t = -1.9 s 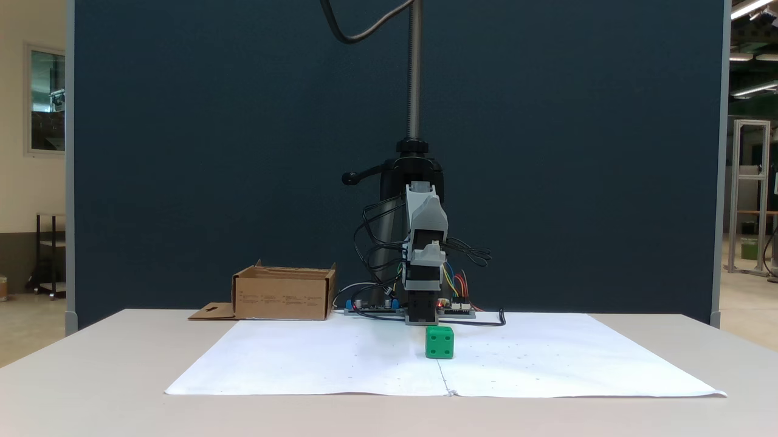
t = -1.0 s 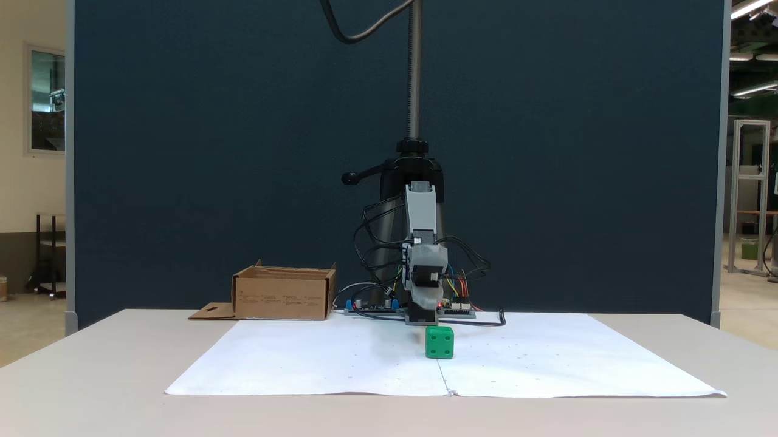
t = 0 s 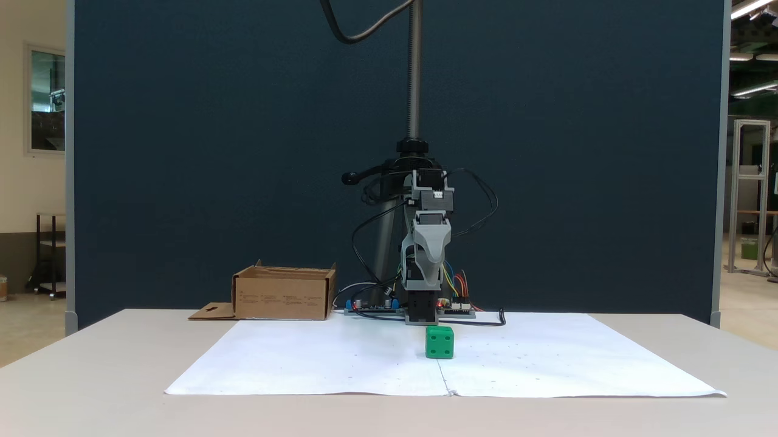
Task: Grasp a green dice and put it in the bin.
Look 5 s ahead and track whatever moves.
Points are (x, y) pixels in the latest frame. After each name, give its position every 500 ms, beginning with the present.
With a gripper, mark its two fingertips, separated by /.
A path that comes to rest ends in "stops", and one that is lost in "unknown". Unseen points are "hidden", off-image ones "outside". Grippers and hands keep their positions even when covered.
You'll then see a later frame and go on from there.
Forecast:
gripper: (445, 208)/(441, 242) (455, 250)/(446, 275) (461, 280)/(449, 298) (464, 298)/(451, 313) (466, 317)/(453, 331) (468, 343)/(453, 352) (468, 349)/(454, 358) (466, 353)/(454, 360) (464, 357)/(452, 363) stops

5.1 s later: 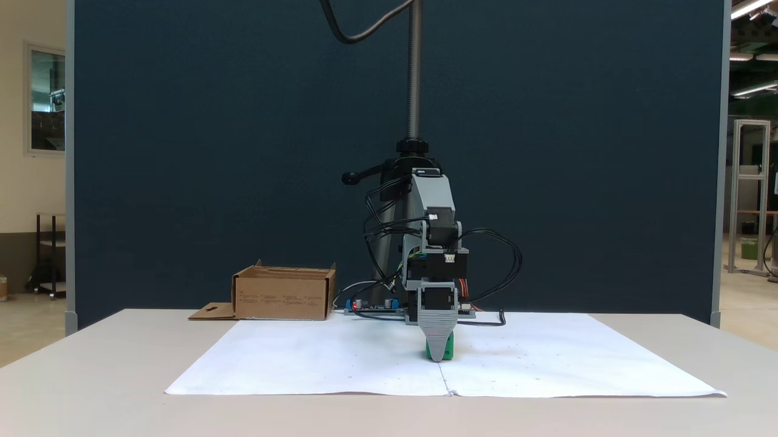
green dice: (440, 345) (396, 307) (282, 235) (280, 240) (278, 245) hidden hidden hidden hidden hidden hidden
gripper: (455, 359)/(449, 364) (394, 288)/(394, 303) (233, 167)/(238, 188) (219, 180)/(225, 197) (240, 200)/(246, 214) (250, 223)/(257, 237) (248, 216)/(258, 237) (225, 156)/(233, 187) (314, 97)/(312, 142) (424, 121)/(421, 165) (431, 205)/(429, 247)

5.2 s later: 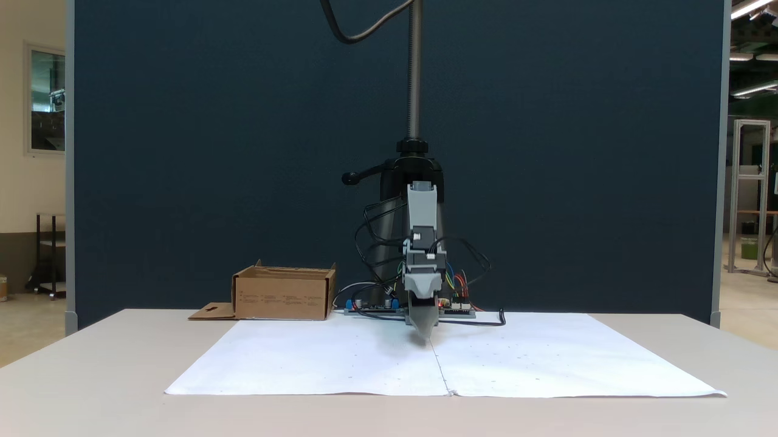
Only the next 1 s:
gripper: (430, 231)/(428, 271) (428, 213)/(428, 253) (427, 190)/(428, 227)

